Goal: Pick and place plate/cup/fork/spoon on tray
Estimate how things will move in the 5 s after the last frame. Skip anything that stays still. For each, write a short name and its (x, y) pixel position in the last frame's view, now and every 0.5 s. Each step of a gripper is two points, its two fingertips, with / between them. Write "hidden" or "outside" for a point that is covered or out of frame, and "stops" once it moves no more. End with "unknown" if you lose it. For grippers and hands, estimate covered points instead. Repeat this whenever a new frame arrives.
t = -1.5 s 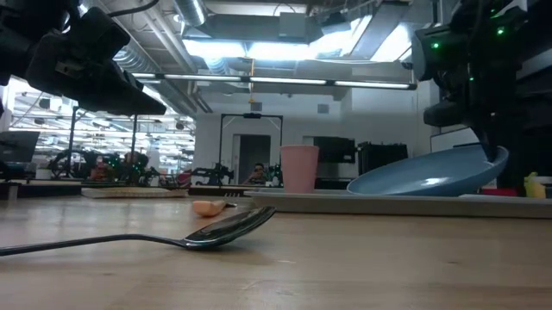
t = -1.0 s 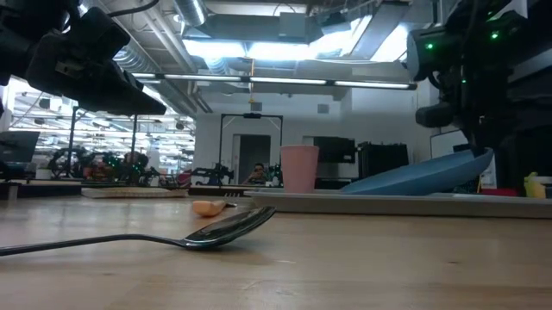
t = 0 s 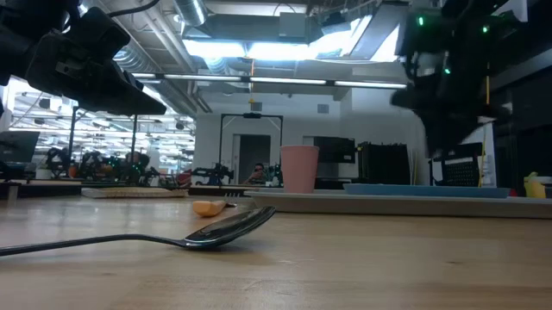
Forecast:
metal spoon: (147, 237) (147, 237) (147, 237) (147, 237) (147, 237) (147, 237) (177, 233) (208, 230) (223, 231) (214, 240) (208, 248)
robot's left gripper: (165, 110)/(165, 110) (165, 110)/(165, 110) (165, 110)/(165, 110) (165, 110)/(165, 110) (165, 110)/(165, 110) (162, 110)/(162, 110) (156, 118)/(156, 118) stops
robot's right gripper: (426, 162)/(437, 163) (384, 97)/(389, 108) (346, 60)/(350, 75) (327, 70)/(332, 84) outside outside (64, 67)/(91, 110) (168, 201)/(190, 214) (229, 231)/(244, 232) (253, 226)/(264, 224) (244, 173)/(247, 172)

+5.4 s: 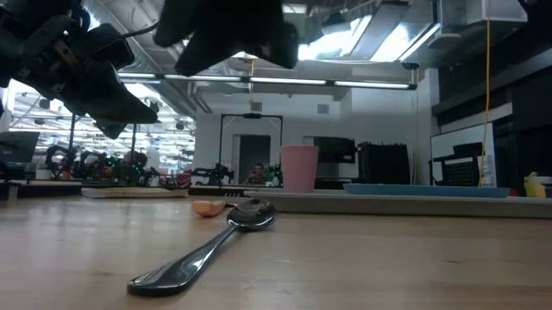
metal spoon: (208, 248) (208, 248) (208, 248) (253, 254) (305, 239) (326, 230) (326, 230) (326, 230) (326, 230) (316, 176) (302, 144)
robot's right gripper: (169, 47)/(187, 74) (177, 188)/(205, 202) (139, 209)/(175, 226) (195, 256)/(229, 267) (309, 251)/(327, 251) (285, 221)/(302, 224) (314, 184)/(321, 179) (294, 210)/(300, 207) (308, 257)/(314, 251) (303, 235)/(303, 235) (289, 88)/(289, 88)

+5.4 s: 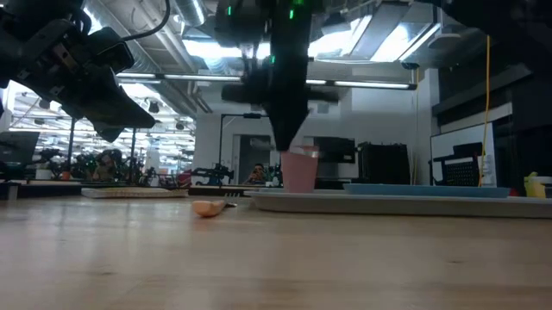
metal spoon: (293, 150) (282, 172) (272, 190) (271, 191) hidden hidden hidden hidden hidden hidden hidden
robot's left gripper: (154, 123)/(154, 123) (154, 123)/(154, 123) (154, 123)/(154, 123) (154, 123)/(154, 123) (156, 123)/(156, 123) (158, 123)/(158, 123) (159, 120)/(159, 120) (164, 122)/(164, 122) (166, 125)/(166, 125) stops
robot's right gripper: (282, 155)/(282, 155) (290, 196)/(291, 196) (268, 191)/(273, 192) (260, 185)/(265, 186) (269, 183)/(273, 183) (395, 136)/(393, 131) (447, 122)/(440, 116) (435, 123)/(432, 121) (490, 63)/(480, 67) (442, 106)/(439, 108) (453, 68)/(448, 70)

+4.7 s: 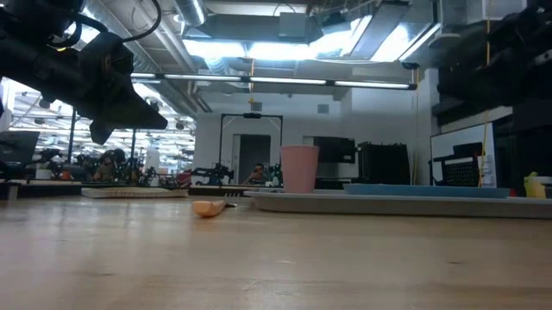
robot's left gripper: (167, 125)/(167, 125) (170, 125)/(170, 125) (176, 110)/(176, 110) (212, 16)/(212, 16) (263, 84)/(263, 84) (267, 108)/(276, 101) (247, 133)/(274, 114) (231, 148)/(258, 134) (232, 173)/(261, 162) (211, 158)/(244, 158) (191, 180)/(225, 183)
robot's right gripper: (442, 92)/(439, 94) (448, 75)/(444, 77) (442, 82)/(438, 84) stops

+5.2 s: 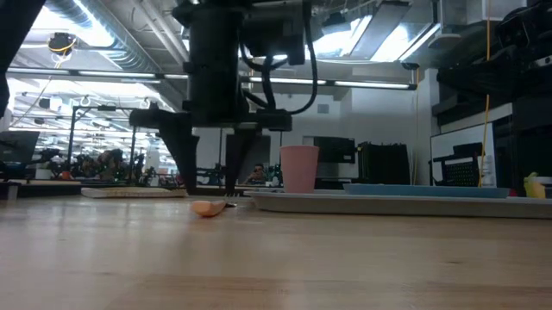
fork with orange handle: (214, 207) (214, 207) (214, 207) (214, 207) (209, 207) (185, 178) (269, 148) (304, 177) (311, 189) hidden hidden
robot's left gripper: (194, 193)/(228, 195) (198, 212)/(231, 213) (198, 214)/(230, 214) (199, 214)/(227, 214) (211, 214)/(218, 214) (186, 181)/(193, 182) (275, 158)/(281, 157) (303, 183)/(309, 181) (307, 196)/(317, 193) (308, 195)/(319, 192) (326, 187)/(336, 183)

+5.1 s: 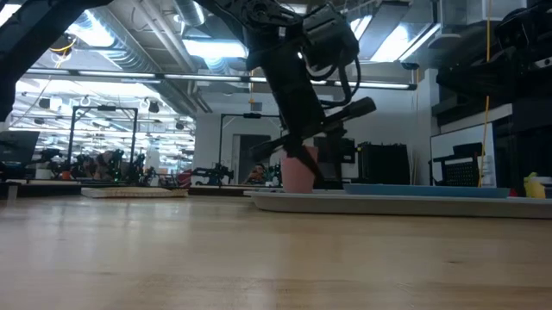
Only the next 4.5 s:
robot's left gripper: (329, 188)/(339, 183) (343, 199)/(353, 193) (333, 204)/(344, 200) (328, 202)/(339, 198) (330, 146)/(340, 142) (249, 81)/(247, 76) (177, 92)/(174, 86) (147, 74)/(141, 67) (142, 84)/(135, 79) (142, 93)/(136, 88)

